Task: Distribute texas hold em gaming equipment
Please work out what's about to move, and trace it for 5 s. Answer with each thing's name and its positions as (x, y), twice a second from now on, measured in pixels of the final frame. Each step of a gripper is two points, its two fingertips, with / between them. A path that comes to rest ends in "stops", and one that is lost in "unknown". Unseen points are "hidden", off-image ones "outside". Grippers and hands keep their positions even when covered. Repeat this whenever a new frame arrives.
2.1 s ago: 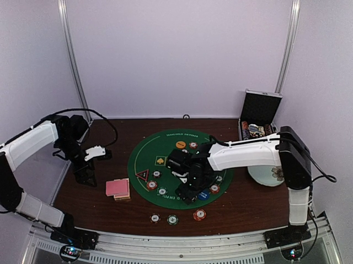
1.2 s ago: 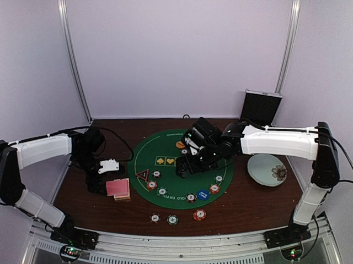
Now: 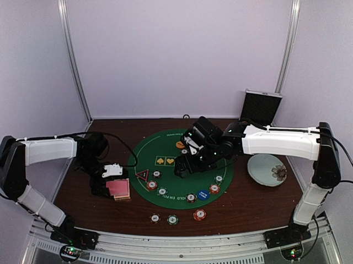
deck of red-backed cards: (117, 188) (117, 188) (117, 188) (117, 188) (117, 188) (117, 188) (118, 185) (118, 181) (119, 175) (120, 170) (122, 169)
red-backed playing card: (117, 187) (117, 187) (117, 187) (117, 187) (117, 187) (117, 187) (118, 184) (118, 181) (119, 174) (120, 168) (122, 168)
robot's left gripper: (111, 179)/(110, 197) (111, 179)/(110, 198) (112, 178)/(111, 196) (112, 180)/(111, 198) (113, 181)/(112, 198) (113, 185)/(112, 197) (113, 184)/(112, 196) (112, 180)/(112, 193) (114, 171)/(114, 184) (116, 168)/(115, 181) (118, 167)/(117, 180)
robot's right gripper: (175, 173)/(196, 168) (175, 174)/(196, 169) (175, 174)/(196, 169) (175, 175)/(196, 170) (176, 175)/(196, 170) (176, 176)/(195, 172) (171, 175)/(189, 173) (166, 177)/(183, 176) (153, 172)/(168, 176) (138, 166)/(149, 175) (134, 163)/(142, 173)

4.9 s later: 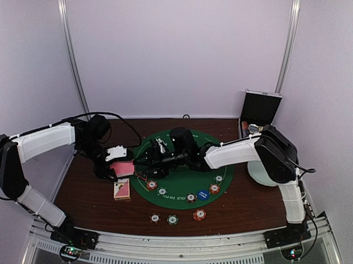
robot's left gripper: (117, 168)/(117, 180) (120, 167)/(119, 179) (121, 165)/(121, 177) (124, 159)/(124, 177) (129, 159)/(129, 177) (128, 162)/(128, 178) stops
robot's right gripper: (134, 163)/(143, 172) (131, 163)/(138, 172) (129, 164)/(132, 169) (130, 165)/(131, 167) (129, 164)/(131, 166) (128, 163)/(129, 166) (128, 164)/(130, 167) (129, 166)/(131, 169) (128, 165)/(130, 168) (129, 165)/(130, 168) (127, 164)/(132, 171)

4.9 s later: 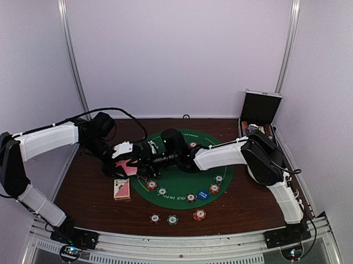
deck of red-backed cards: (126, 168) (125, 169) (125, 169) (124, 169) (124, 169) (124, 168) (124, 168) (119, 167) stops
red-backed playing card: (126, 167) (125, 168) (125, 168) (124, 168) (125, 168) (127, 167) (130, 166) (140, 157) (141, 153) (139, 162) (139, 164)
red-backed playing card: hidden hidden hidden hidden hidden hidden (124, 167) (120, 165) stops
robot's left gripper: (128, 165)/(127, 178) (127, 165)/(127, 178) (125, 165)/(125, 178) (125, 165)/(124, 178) (124, 165)/(124, 178) (124, 164)/(123, 177) (122, 164)/(123, 177) (116, 161)/(117, 174) stops
robot's right gripper: (128, 164)/(132, 171) (128, 166)/(133, 173) (124, 165)/(129, 171) (123, 168)/(127, 173) (127, 167)/(132, 173) (132, 168)/(135, 171) (136, 168)/(136, 168) (153, 158)/(153, 158) (145, 155)/(145, 155) (142, 162)/(146, 166) (148, 151)/(159, 159)

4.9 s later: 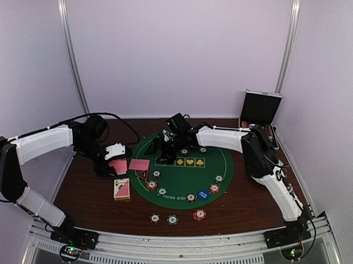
deck of red-backed cards: (116, 167) (123, 162) (126, 163) stops
red-backed playing card: (117, 166) (123, 161) (127, 162) (127, 161) (128, 161) (129, 161) (131, 161) (134, 160) (139, 159) (150, 156) (171, 136)
robot's left gripper: (116, 164)/(117, 177) (122, 160)/(122, 173) (125, 161)/(126, 173) (126, 161)/(127, 173) (127, 159)/(128, 171) (127, 160)/(128, 172) (126, 161)/(127, 173) stops
robot's right gripper: (146, 154)/(157, 161) (149, 158)/(159, 168) (138, 160)/(147, 171) (132, 158)/(141, 169) (125, 160)/(133, 171) (126, 161)/(134, 171) (132, 161)/(139, 169) (138, 158)/(144, 166) (141, 159)/(142, 161) (150, 158)/(150, 159) (174, 137)/(174, 137)

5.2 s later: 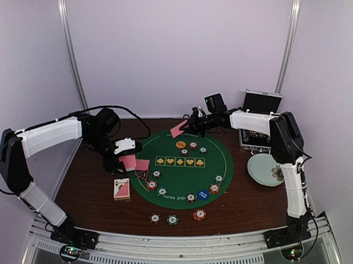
red-backed playing card: (179, 129) (178, 138) (179, 144) stops
red-backed playing card: (127, 162) (127, 162) (127, 162) (127, 160) (128, 158) (128, 157) (129, 157) (131, 156) (132, 157) (135, 159) (143, 158)
stack of red poker chips: (193, 145) (194, 145) (197, 146) (201, 145) hidden hidden hidden hidden hidden hidden hidden
robot's right gripper: (180, 130)/(180, 130) (178, 136)/(181, 138) (184, 135)/(194, 140) (178, 123)/(187, 131) (153, 158)/(163, 168) (135, 155)/(144, 166) (126, 156)/(135, 166) (132, 157)/(139, 166) (137, 156)/(142, 163) (140, 159)/(142, 162) (148, 157)/(148, 157)

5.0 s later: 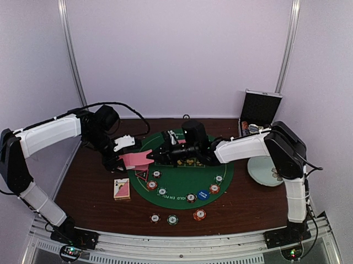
red-backed playing card: (143, 158) (163, 164) (186, 175) (197, 182) stops
robot's right gripper: (148, 157)/(148, 157) (168, 156)/(168, 156) (197, 171)/(197, 171) (200, 180)/(201, 180) (199, 177)/(205, 179) (197, 165)/(208, 169) (165, 157)/(177, 165) (139, 157)/(149, 168) (129, 158)/(138, 169) (123, 159)/(131, 171) (125, 157)/(132, 168)

